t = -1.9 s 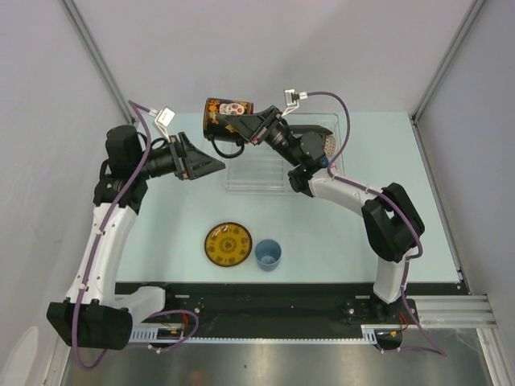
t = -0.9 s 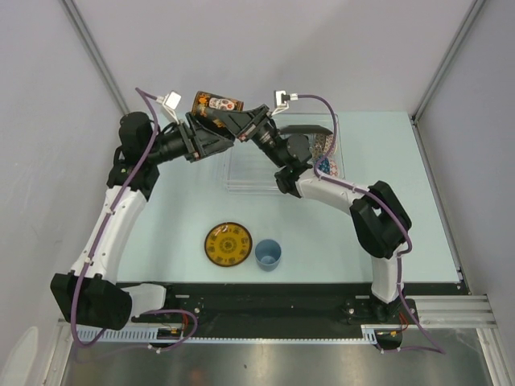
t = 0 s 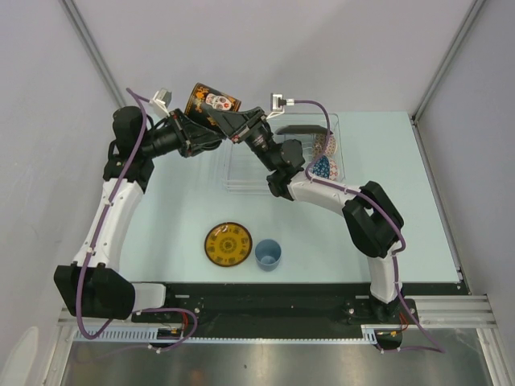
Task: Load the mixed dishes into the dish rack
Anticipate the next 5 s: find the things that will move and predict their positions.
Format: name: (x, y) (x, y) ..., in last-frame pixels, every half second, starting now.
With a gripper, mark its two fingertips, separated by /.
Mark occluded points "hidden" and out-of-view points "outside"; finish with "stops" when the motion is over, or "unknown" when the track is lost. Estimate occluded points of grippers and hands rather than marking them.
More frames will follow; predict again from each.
black skull-patterned mug: (212, 108) (213, 107) (201, 99) (192, 97) (215, 111) (239, 127) (248, 133) (251, 136) stops
robot's left gripper: (222, 138)/(223, 136) (220, 138)/(221, 136) (208, 129)/(209, 127) (200, 126)/(202, 125) (229, 146)/(233, 146) (234, 148)/(238, 148) (247, 152)/(250, 152) (247, 152)/(250, 153) (246, 151)/(249, 152) (238, 148)/(259, 153) (231, 129)/(256, 134)
robot's right gripper: (207, 110)/(208, 110) (208, 112)/(207, 112) (213, 119)/(209, 120) (243, 118)/(238, 119) (297, 133)/(304, 107) (302, 139)/(317, 125) (311, 138)/(327, 129) (316, 142)/(331, 134) (316, 143)/(330, 135) (318, 142)/(332, 135) (299, 160)/(318, 155)

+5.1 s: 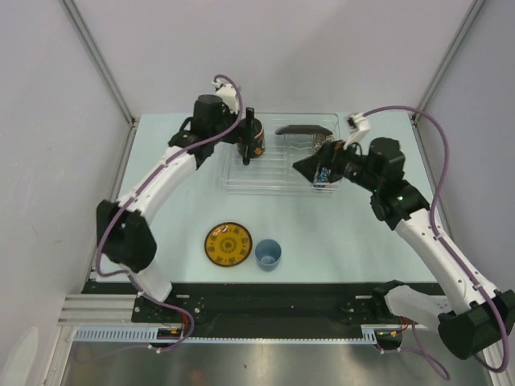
yellow patterned plate: (228, 244) (228, 244) (228, 244) (228, 244) (229, 244) (235, 240) (237, 235) (242, 229) (248, 204) (284, 156) hidden
robot's left gripper: (229, 127)/(255, 132) (190, 179)/(212, 197) (195, 216)/(208, 239) (204, 231)/(209, 257) (203, 236)/(208, 261) (210, 232)/(217, 256) (216, 232)/(223, 255) (221, 222)/(230, 245) (200, 179)/(217, 199) (193, 184)/(212, 199) (194, 187)/(212, 202)
robot's right gripper: (295, 164)/(314, 158) (265, 194)/(285, 188) (255, 216)/(273, 211) (246, 228)/(262, 225) (245, 233)/(260, 230) (242, 236)/(254, 234) (242, 235)/(250, 234) (249, 233)/(250, 233) (254, 210)/(256, 209) (299, 156)/(301, 154) (312, 152)/(312, 151)

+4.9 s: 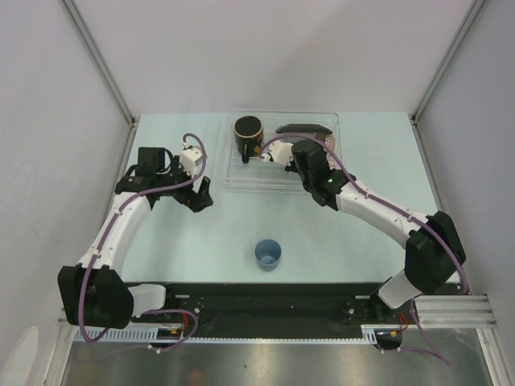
light blue cup: (268, 254) (268, 254) (268, 254) (268, 254) (268, 254) (268, 254) (268, 254) (268, 254) (268, 254) (270, 247) (261, 180)
robot's left gripper: (194, 187)/(212, 202) (194, 185)/(213, 199) (194, 184)/(213, 198) (195, 184)/(213, 198) (194, 184)/(213, 198) (194, 183)/(213, 197) (192, 179)/(211, 194) (190, 179)/(210, 194) (188, 178)/(209, 194) (186, 181)/(208, 196) (197, 152)/(209, 159)
robot's right gripper: (312, 152)/(313, 150) (309, 159)/(309, 157) (310, 164)/(310, 163) (305, 166)/(306, 164) (307, 168)/(316, 145) (299, 183)/(315, 159) (265, 221)/(287, 203) (254, 263)/(271, 243) (254, 270)/(269, 253) (262, 257)/(263, 256) (257, 173)/(258, 172)

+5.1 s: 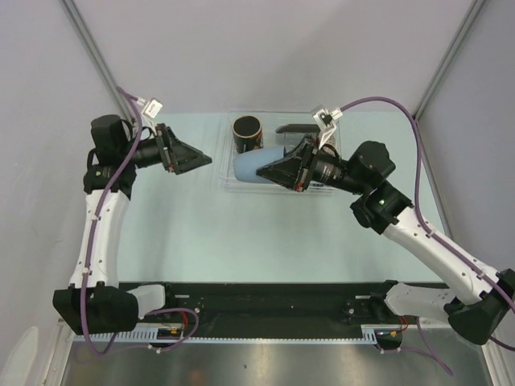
light blue cup: (259, 166) (238, 174) (233, 169) (229, 165) (227, 166) (212, 155) (226, 156) (236, 156) (240, 162) (245, 166) hidden
robot's left gripper: (203, 153)/(211, 158) (213, 161)/(210, 162) (223, 170)/(220, 172) (226, 168)/(224, 170) (227, 169)/(226, 170) (204, 150)/(211, 153) (215, 154)/(230, 163) (226, 148)/(239, 161) (232, 157)/(242, 172) (236, 162)/(243, 178) (240, 162)/(246, 179)
robot's right gripper: (256, 169)/(256, 169) (238, 175)/(238, 175) (233, 168)/(233, 168) (229, 165)/(229, 165) (226, 166)/(226, 166) (255, 157)/(258, 156) (292, 164)/(299, 162) (297, 184)/(306, 184) (299, 185)/(307, 186) (299, 184)/(307, 185) (299, 189)/(307, 190)

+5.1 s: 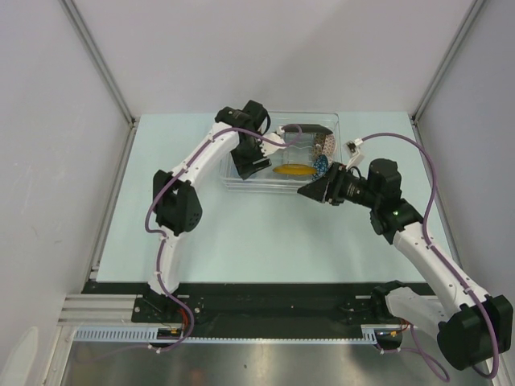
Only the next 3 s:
yellow patterned plate: (295, 170) (296, 167) (296, 166) (297, 168) (299, 174) (303, 179) (303, 179)
light blue cup: hidden (262, 163) (266, 159) (263, 165) hidden hidden (260, 186)
clear wire dish rack: (282, 152) (285, 150) (285, 150) (284, 152) (282, 158) (282, 163) (282, 163)
robot's left gripper: (240, 162)/(246, 179) (254, 154)/(260, 171) (259, 149)/(266, 166) (253, 158)/(259, 175) (255, 175)/(258, 193) (256, 181)/(259, 199) (258, 173)/(262, 197)

